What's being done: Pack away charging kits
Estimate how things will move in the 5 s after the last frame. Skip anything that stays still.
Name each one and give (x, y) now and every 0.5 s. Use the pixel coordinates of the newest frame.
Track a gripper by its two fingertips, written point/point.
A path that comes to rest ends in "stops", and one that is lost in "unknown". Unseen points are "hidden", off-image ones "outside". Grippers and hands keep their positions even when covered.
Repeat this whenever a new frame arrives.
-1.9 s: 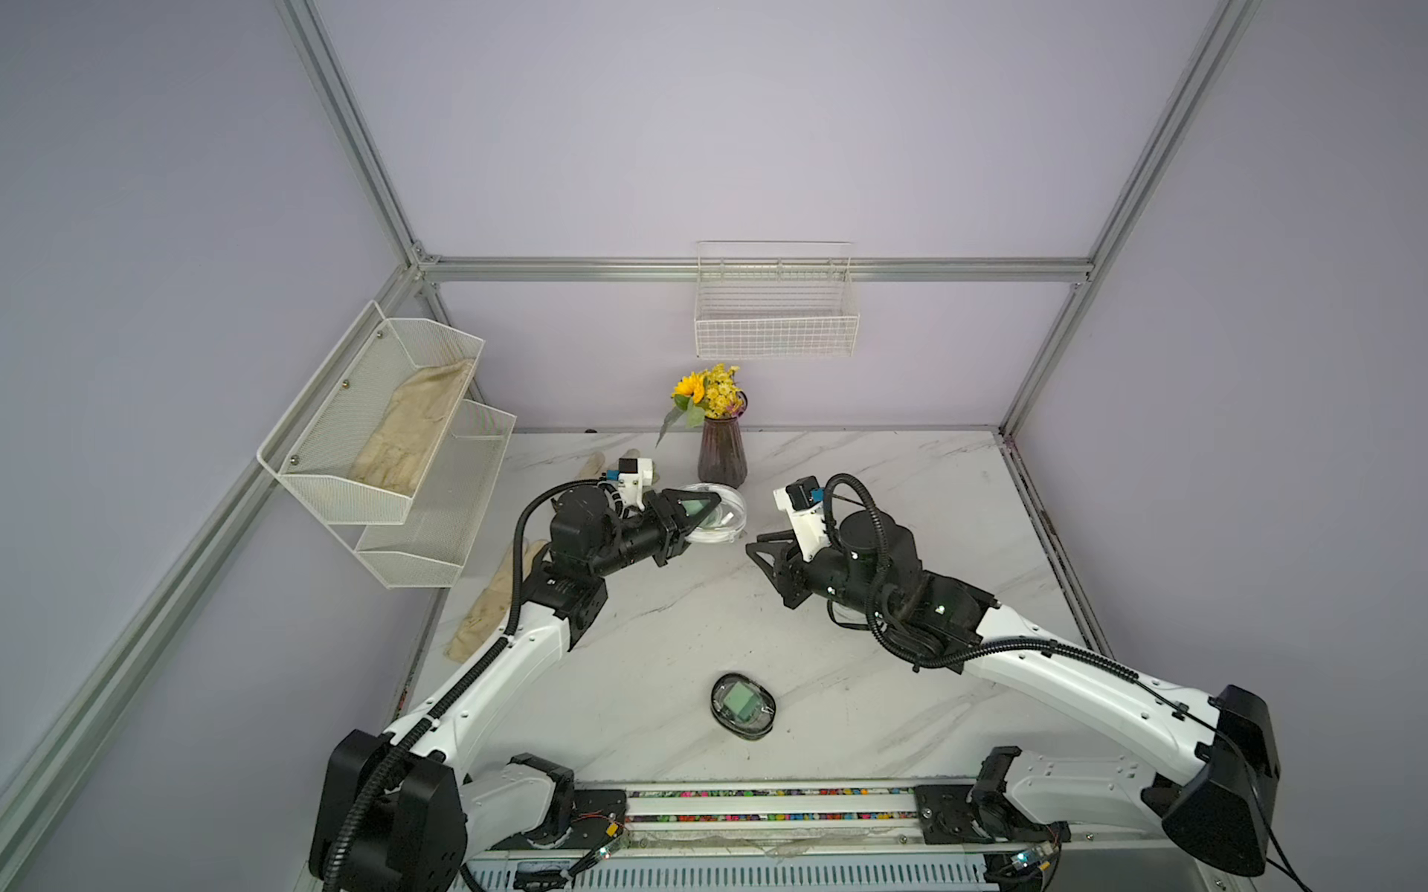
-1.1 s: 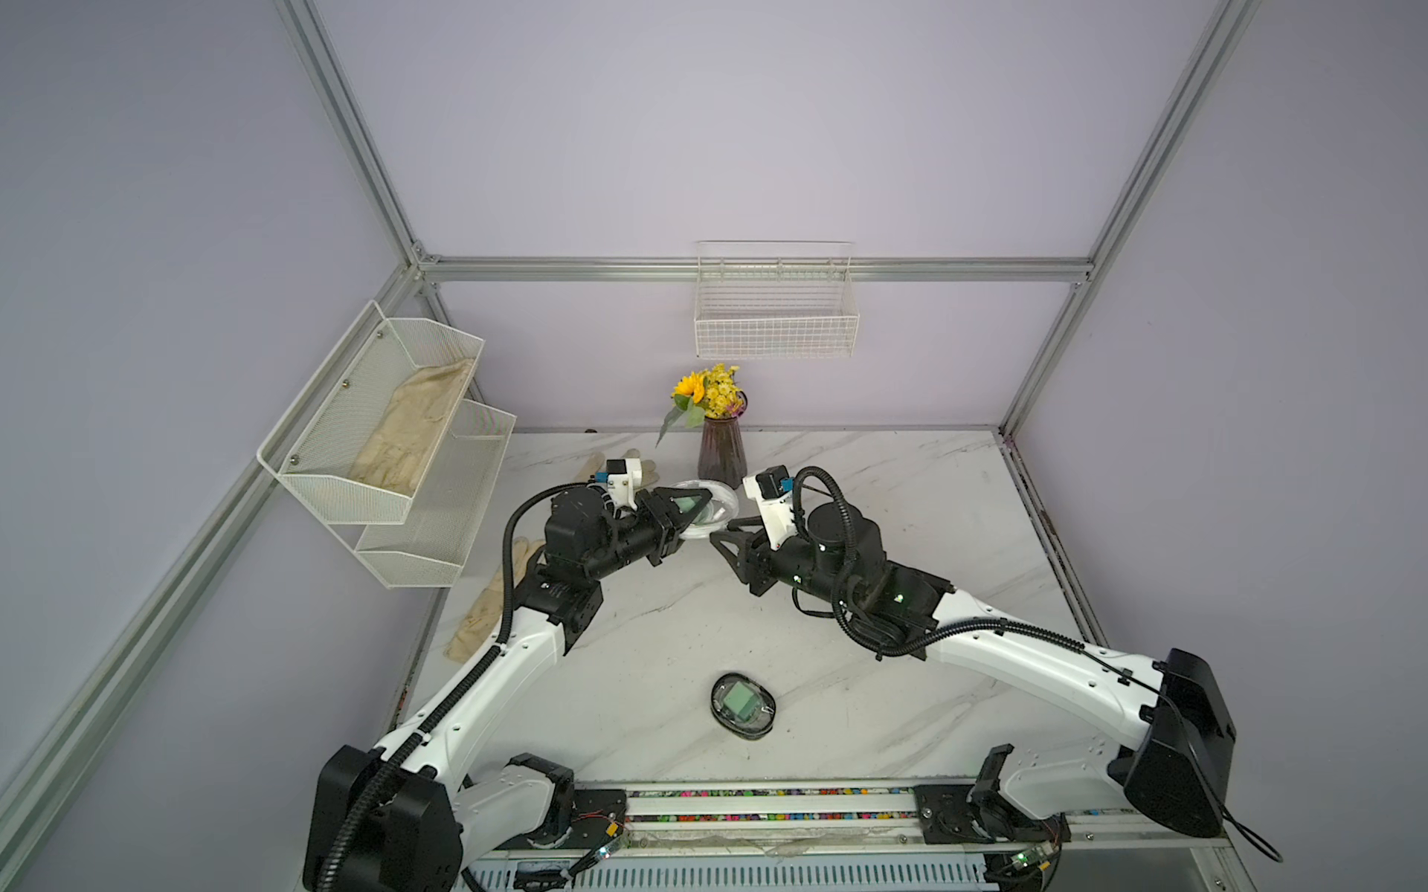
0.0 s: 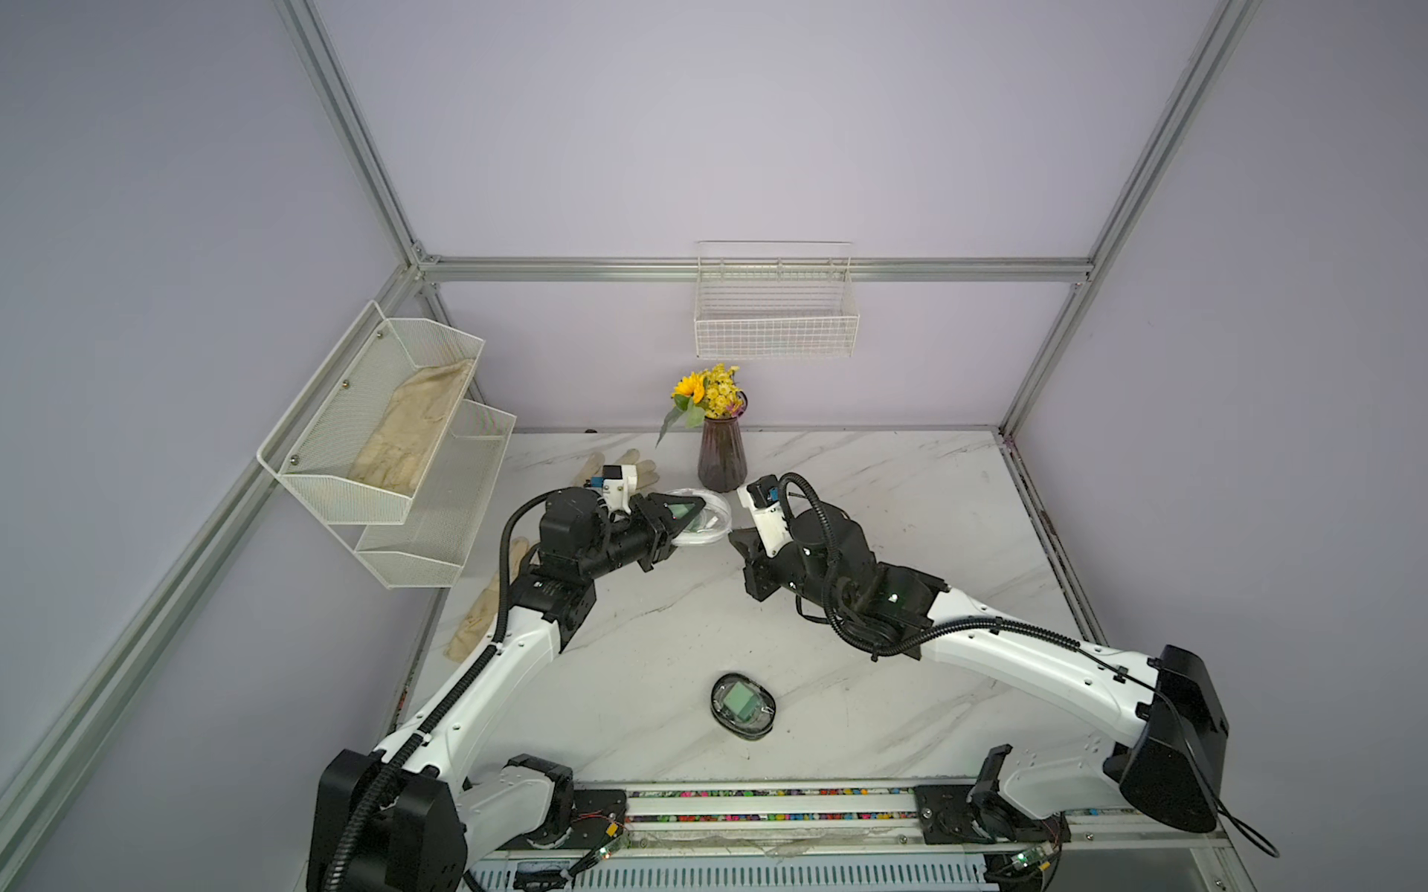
clear pouch with green charger and white cable: (698, 517) (701, 520) (703, 526) (705, 535) (725, 578) (741, 591) (739, 591) (734, 595) (732, 571) (747, 537) (745, 530)
robot's left gripper: (697, 515)/(702, 502) (708, 520)/(712, 511) (708, 524)/(711, 519) (709, 541)/(713, 541) (730, 577)/(733, 578) (749, 589)/(751, 593) (749, 590)/(751, 594) (745, 596)/(749, 599) (734, 553)/(749, 561) (750, 512)/(757, 509) (757, 510)/(760, 508)
robot's right gripper: (732, 535)/(733, 534) (736, 533)/(737, 532) (750, 535)/(751, 534) (751, 532)/(752, 530) (781, 507)/(809, 480) (766, 576)/(776, 556) (765, 590)/(767, 581) (750, 598)/(750, 597) (753, 577)/(753, 576) (767, 547)/(767, 548) (765, 541)/(765, 541)

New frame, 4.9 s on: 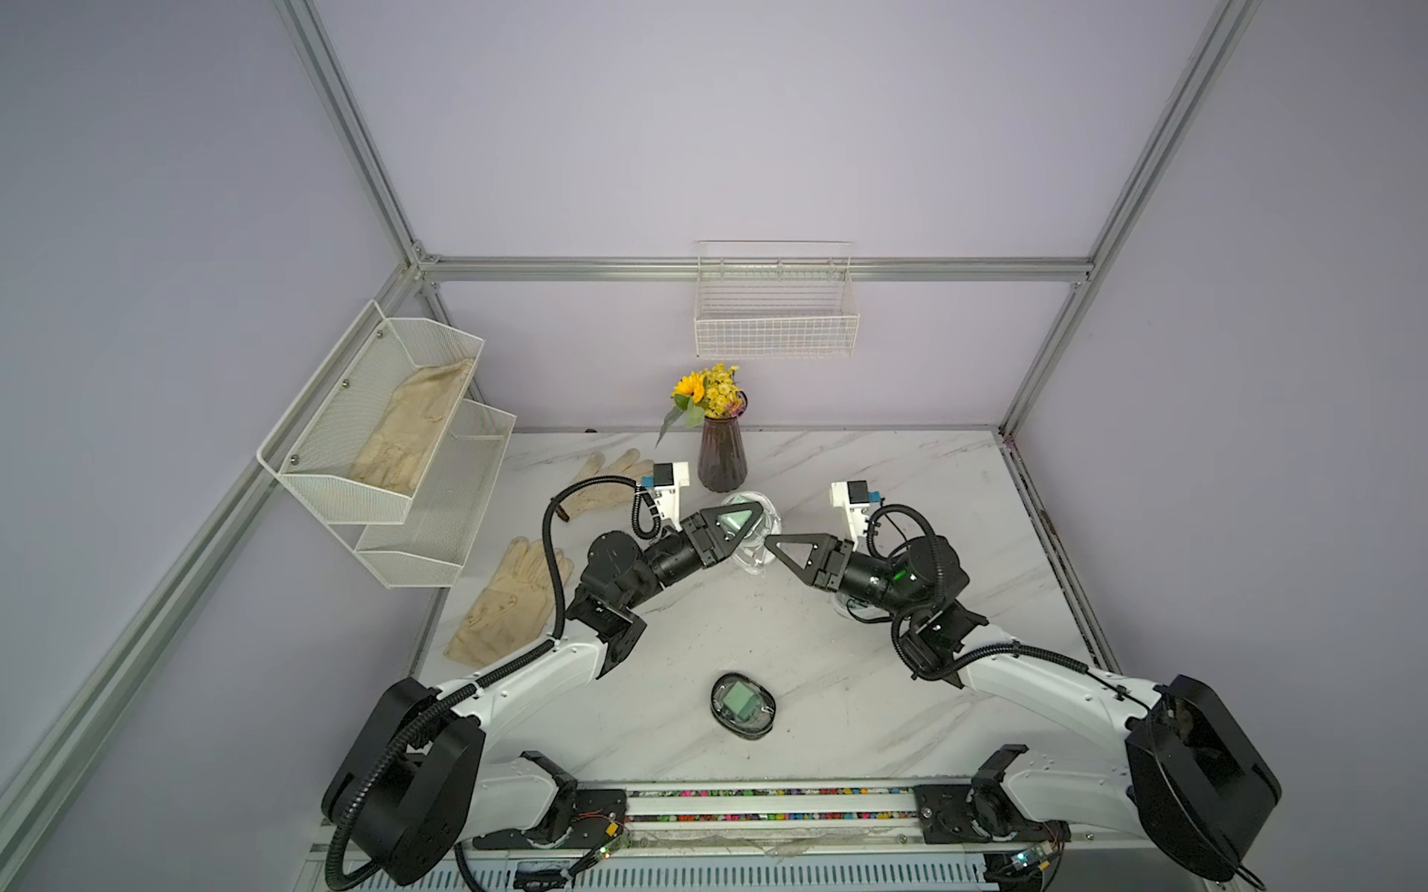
clear pouch with green charger and white cable: (750, 531) (726, 526) (717, 524) (715, 522) (712, 518) (708, 515) (703, 515) (699, 512) (697, 521) (698, 532) (696, 539)
robot's left gripper: (758, 512)/(761, 509) (734, 510)/(736, 504) (720, 512)/(723, 500) (716, 508)/(719, 495) (715, 508)/(718, 495) (712, 504)/(715, 491) (705, 505)/(707, 491) (709, 507)/(712, 494) (713, 510)/(716, 505) (706, 524)/(712, 526) (707, 532)/(714, 537)
robot's right gripper: (766, 542)/(766, 542) (782, 522)/(789, 520) (750, 567)/(768, 552) (734, 572)/(749, 558) (724, 560)/(737, 547) (722, 556)/(728, 550) (730, 544)/(731, 543) (743, 532)/(744, 531) (733, 539)/(734, 538) stops

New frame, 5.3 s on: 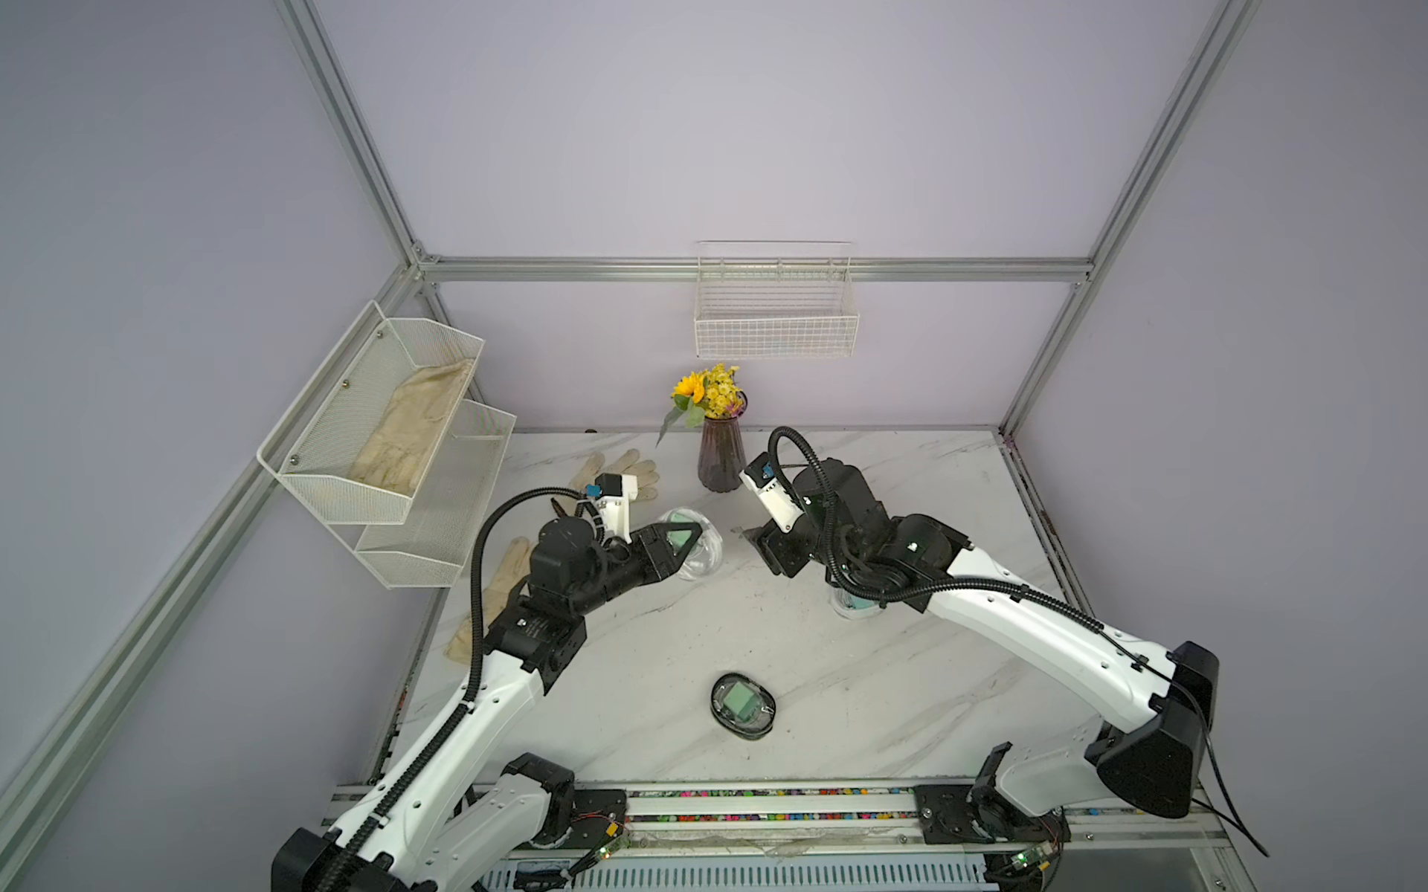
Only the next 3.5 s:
clear pouch with green charger and white cable: (689, 544) hidden hidden hidden (696, 584) stops
robot's left gripper: (690, 533)/(700, 529) (689, 566)/(702, 557) (687, 588)/(715, 566) (651, 621)/(700, 593) (584, 584)/(646, 566) (529, 554)/(590, 542) stops
robot's right gripper: (744, 536)/(775, 506) (768, 536)/(817, 514) (764, 528)/(811, 508) (793, 516)/(844, 496) (819, 492)/(871, 477) (908, 490)/(962, 493) (919, 516)/(968, 522) (909, 515)/(958, 518)

